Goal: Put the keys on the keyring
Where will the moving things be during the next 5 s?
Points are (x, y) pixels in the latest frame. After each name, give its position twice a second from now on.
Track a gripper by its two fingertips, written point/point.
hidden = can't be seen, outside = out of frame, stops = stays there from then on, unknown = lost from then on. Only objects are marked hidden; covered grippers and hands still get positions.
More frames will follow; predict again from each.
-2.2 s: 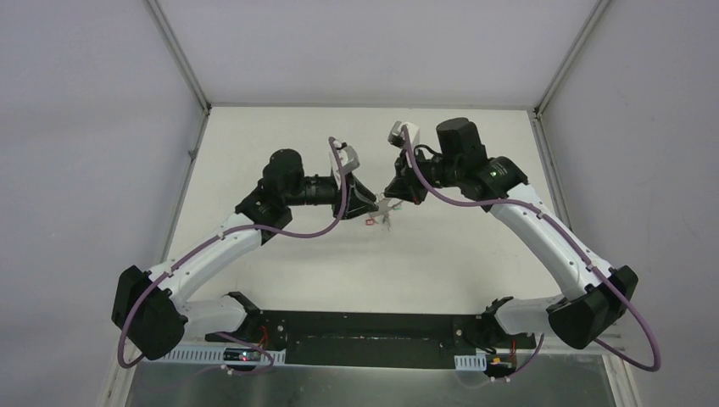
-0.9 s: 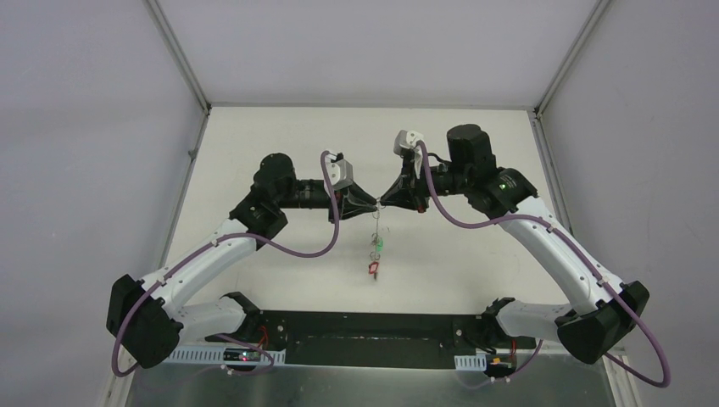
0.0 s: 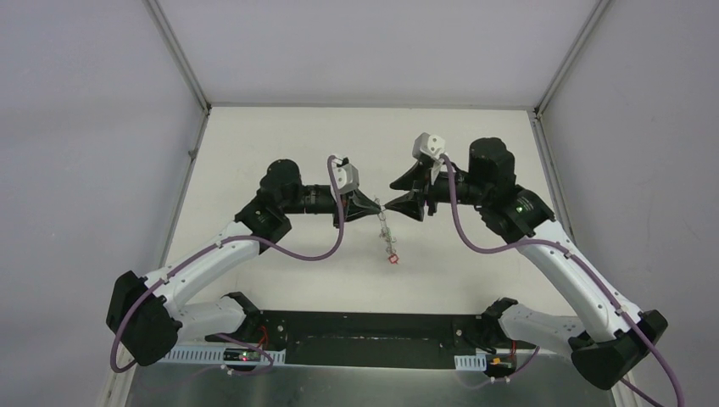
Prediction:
metal keyring with tagged keys: (385, 227) (377, 229) (355, 197) (316, 182) (327, 211) (323, 214) (328, 219) (331, 220) (337, 214) (334, 214) (329, 222)
robot's left gripper: (382, 207)/(382, 207) (369, 207)/(369, 207) (352, 176)/(352, 176) (319, 160)/(319, 160) (317, 191)/(317, 191) (320, 198)/(320, 198) (322, 202)/(322, 202) (325, 194)/(325, 194) stops
robot's right gripper: (385, 204)/(389, 186) (385, 213)/(394, 179) (376, 206)/(389, 176) (361, 191)/(376, 169) (360, 208)/(359, 176) (334, 224)/(328, 196) (329, 226)/(322, 198) (328, 208)/(333, 169) (341, 201)/(342, 185) (328, 197)/(328, 191) (327, 199)/(326, 193)

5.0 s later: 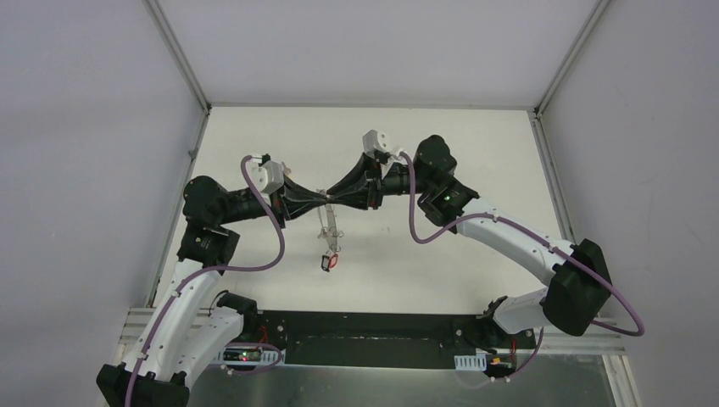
metal keyring with tagged keys: (329, 223) (336, 224) (334, 225) (341, 230) (343, 234) (344, 234) (343, 236) (344, 233) (349, 237) (353, 241) (351, 230)
robot's left gripper: (327, 197)/(327, 197) (327, 197)/(327, 199) (324, 200)/(326, 208) (335, 208)/(335, 214) (344, 209)/(344, 211) (341, 207)/(341, 209) (344, 207)/(344, 209) (341, 205)/(342, 211) (344, 209)/(344, 212) stops
robot's right gripper: (327, 199)/(326, 193) (328, 200)/(328, 200) (333, 208)/(333, 208) (338, 213)/(338, 213) (341, 212)/(341, 212) (341, 212)/(341, 212) (342, 213)/(342, 212) (342, 213)/(342, 213) (342, 213)/(342, 213) (343, 214)/(343, 213) (352, 229)/(352, 193)

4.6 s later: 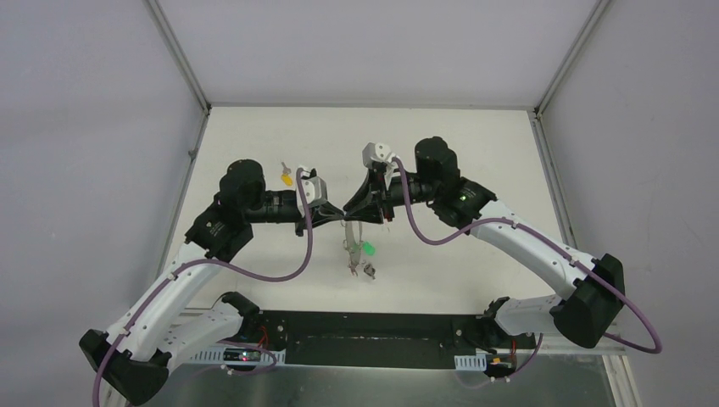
metal keyring with tagged keys: (354, 242) (349, 225) (353, 225) (348, 235) (348, 242) (346, 240) (345, 243) (345, 242) (348, 239) (352, 230) (344, 220)
robot's left gripper: (346, 212)/(346, 212) (341, 211)/(341, 211) (343, 210)/(343, 210) (343, 214)/(343, 214) (343, 220)/(343, 220) (342, 222)/(342, 222) (343, 222)/(343, 222) (343, 222)/(343, 222) (341, 219)/(342, 225) (332, 208)/(335, 221) (336, 193)/(339, 203)
robot's right gripper: (343, 217)/(343, 210) (359, 231)/(358, 191) (354, 220)/(352, 202) (347, 224)/(344, 205) (341, 231)/(340, 217) (342, 232)/(341, 217) (339, 232)/(338, 217) (339, 223)/(339, 223) (341, 221)/(341, 221) (353, 206)/(353, 206) (347, 196)/(347, 196)

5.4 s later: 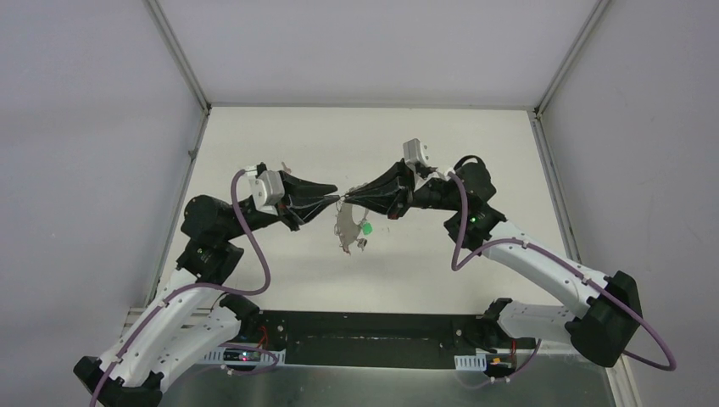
metal keyring with tagged keys: (351, 220) (343, 227) (341, 225) (345, 226) (340, 222) (339, 224) (331, 225) (319, 228) (324, 229) (328, 234) (331, 233)
robot's left gripper: (337, 188)/(338, 191) (342, 187)/(344, 192) (333, 191)/(336, 200) (342, 193)/(343, 196) (343, 196)/(343, 196) (339, 201)/(339, 201) (332, 200)/(332, 200) (325, 203)/(325, 203) (325, 205)/(325, 205) (325, 207)/(325, 207) (324, 205)/(326, 218)
robot's right gripper: (345, 196)/(345, 196) (344, 199)/(344, 198) (344, 197)/(344, 197) (344, 197)/(344, 197) (344, 198)/(344, 193) (347, 209)/(351, 177) (336, 220)/(335, 205) (329, 219)/(329, 203) (322, 214)/(322, 213) stops

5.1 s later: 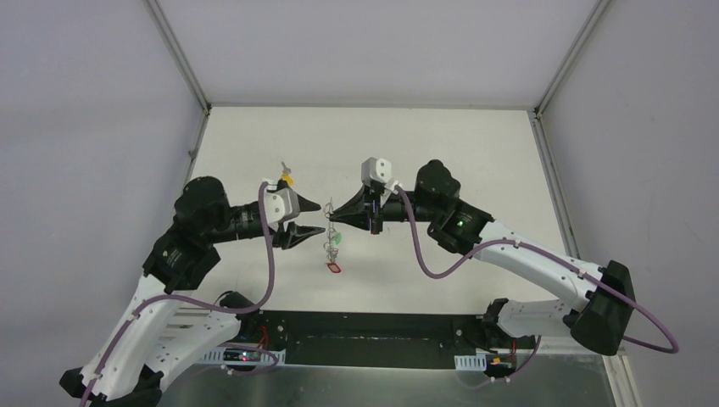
metal keyring with tagged keys: (331, 233) (337, 228) (340, 222) (332, 220) (342, 227) (347, 233) (345, 230) (340, 228) (337, 227) stops
robot's left gripper: (323, 207)/(327, 222) (331, 204)/(333, 211) (335, 202)/(335, 204) (340, 200)/(341, 201) (339, 203)/(339, 203) (340, 207)/(340, 207) (340, 207)/(340, 207) (326, 201)/(329, 214) (331, 206)/(333, 213) (339, 205)/(339, 205) (336, 212)/(336, 212)
robot's right gripper: (329, 216)/(329, 216) (335, 207)/(335, 207) (337, 206)/(337, 206) (338, 204)/(338, 204) (338, 209)/(337, 198) (340, 213)/(340, 202) (342, 212)/(342, 212) (340, 209)/(340, 209) (337, 209)/(337, 209) (337, 208)/(337, 208) (339, 222)/(339, 190)

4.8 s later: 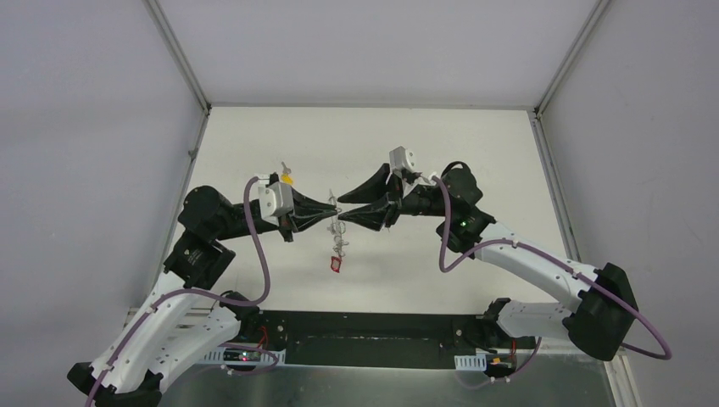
metal keyring with tagged keys: (336, 225) (331, 232) (337, 224) (299, 227) (283, 240) (279, 247) (279, 253) (282, 254) (306, 263) (314, 259) (322, 260)
key with yellow tag: (286, 174) (286, 174) (286, 174) (286, 174) (286, 174) (286, 174) (291, 183) (303, 201) (361, 241) (381, 254) (381, 254)
robot's left gripper: (338, 207)/(338, 207) (330, 215)/(330, 215) (331, 203)/(331, 203) (298, 203)/(298, 203) (265, 210)/(265, 210) (265, 222)/(265, 222) (269, 226)/(269, 226) (272, 228)/(272, 228) (301, 241)/(301, 241) (314, 235)/(314, 235) (322, 240)/(322, 240)
robot's right gripper: (337, 214)/(337, 200) (343, 222)/(346, 181) (341, 182)/(359, 161) (325, 143)/(349, 148) (289, 181)/(303, 183) (281, 174)/(284, 176) (280, 172)/(283, 172) (303, 199)/(303, 199) (377, 243)/(378, 243) (388, 234)/(403, 238) (399, 255)/(406, 261)

